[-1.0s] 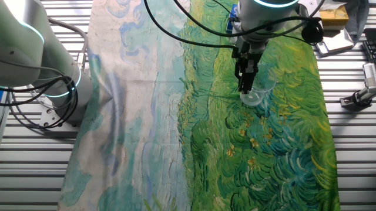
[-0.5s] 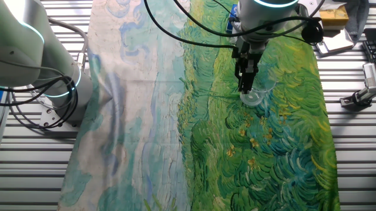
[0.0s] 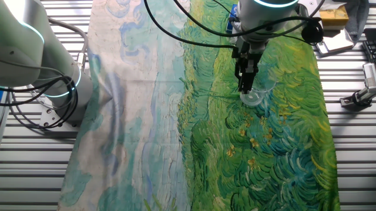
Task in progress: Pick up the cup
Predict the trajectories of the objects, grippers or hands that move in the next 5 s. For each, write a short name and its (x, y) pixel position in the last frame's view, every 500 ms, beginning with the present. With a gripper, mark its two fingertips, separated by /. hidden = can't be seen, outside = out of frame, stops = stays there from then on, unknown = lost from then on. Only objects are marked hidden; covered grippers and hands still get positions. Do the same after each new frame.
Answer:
gripper: (239, 59)/(241, 90) (238, 61)/(242, 89) (237, 70)/(242, 83) (239, 76)/(239, 76) (239, 76)/(239, 76) (243, 76)/(244, 78) (255, 73)/(259, 78) (259, 63)/(270, 78) (256, 59)/(276, 86) (255, 61)/(275, 88) (254, 63)/(274, 89)

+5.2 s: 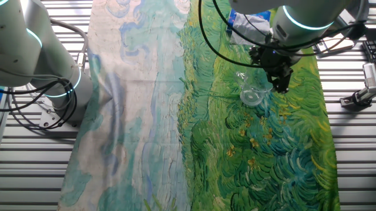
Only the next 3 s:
clear plastic cup with handle: (256, 84) (254, 84) (254, 84) (254, 83) (254, 78) (254, 69) (252, 61)
gripper: (254, 64)/(273, 90) (251, 65)/(270, 91) (252, 66)/(269, 90) (253, 66)/(270, 90) (253, 56)/(271, 82) (253, 48)/(271, 74) (252, 38)/(269, 65)

